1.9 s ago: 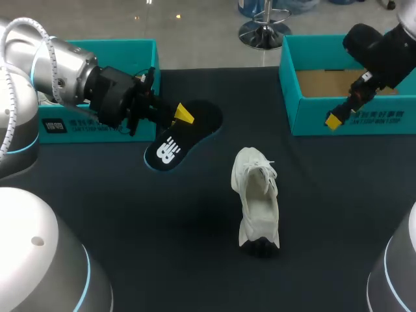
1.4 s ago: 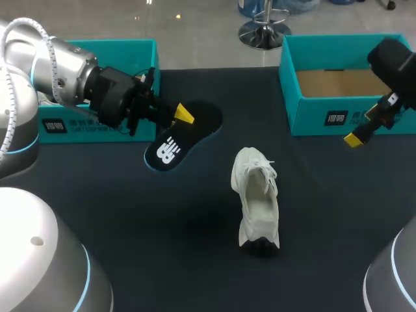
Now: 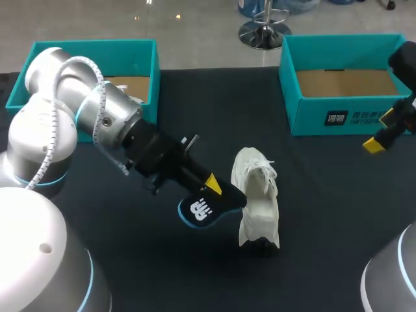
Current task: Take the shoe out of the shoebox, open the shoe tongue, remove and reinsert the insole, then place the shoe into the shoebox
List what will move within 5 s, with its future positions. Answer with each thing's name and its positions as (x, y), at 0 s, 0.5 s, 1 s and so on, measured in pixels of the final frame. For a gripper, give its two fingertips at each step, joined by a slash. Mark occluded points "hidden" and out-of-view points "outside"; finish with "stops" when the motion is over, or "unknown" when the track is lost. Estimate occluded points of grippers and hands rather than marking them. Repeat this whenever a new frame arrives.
black insole with blue edge: (213, 202) (219, 212) (226, 221) (231, 225) (235, 222) (240, 220) (244, 223) (247, 219) (250, 211) (250, 208) (255, 207)
left gripper: (221, 194)/(215, 198) (226, 201)/(220, 207) (232, 209)/(225, 215) (236, 213)/(230, 219) (240, 209)/(234, 216) (245, 208)/(238, 214) (247, 211)/(241, 217) (249, 209)/(243, 215) (252, 203)/(245, 210) (252, 201)/(245, 207) (255, 195)/(246, 206)

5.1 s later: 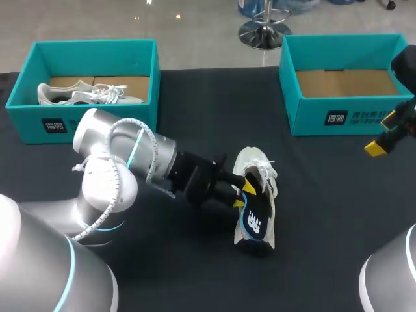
black insole with blue edge: (255, 207) (256, 207) (255, 204) (253, 201) (255, 200) (257, 200) stops

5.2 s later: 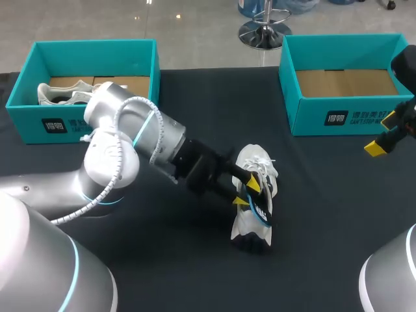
left gripper: (260, 192)/(249, 205) (255, 200)/(250, 203) (252, 199)/(247, 203) (252, 197)/(245, 204) (258, 193)/(244, 207) (252, 201)/(247, 205) (248, 197)/(244, 201) (251, 197)/(244, 203) (254, 197)/(244, 205) (251, 200)/(246, 204) (251, 196)/(244, 202)

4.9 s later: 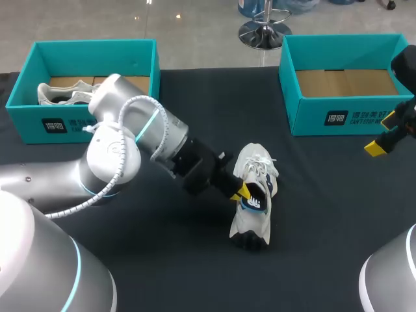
left gripper: (250, 198)/(245, 201) (257, 187)/(240, 203) (254, 197)/(246, 204) (251, 200)/(247, 203) (253, 195)/(244, 203) (254, 192)/(242, 205) (251, 198)/(242, 205) (250, 201)/(246, 205) (250, 201)/(246, 204) (257, 195)/(246, 204) (264, 176)/(237, 201)

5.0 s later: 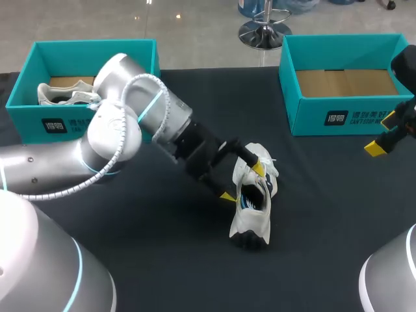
left gripper: (264, 176)/(237, 201) (259, 177)/(224, 194) (255, 183)/(227, 194) (252, 191)/(234, 197) (248, 200)/(241, 203) (248, 207)/(244, 208) (248, 211)/(245, 212) (250, 219)/(247, 219) (253, 223)/(250, 224) (257, 210)/(254, 210) (254, 222)/(251, 222)

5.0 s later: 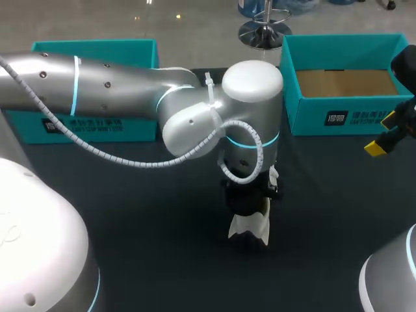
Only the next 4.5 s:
left gripper: (254, 222)/(251, 222) (254, 226)/(250, 226) (254, 213)/(250, 213) (259, 210)/(247, 210) (268, 212)/(239, 212) (271, 207)/(237, 207) (273, 189)/(238, 188) (276, 160)/(240, 157) (265, 167)/(241, 168) (249, 181)/(242, 182)

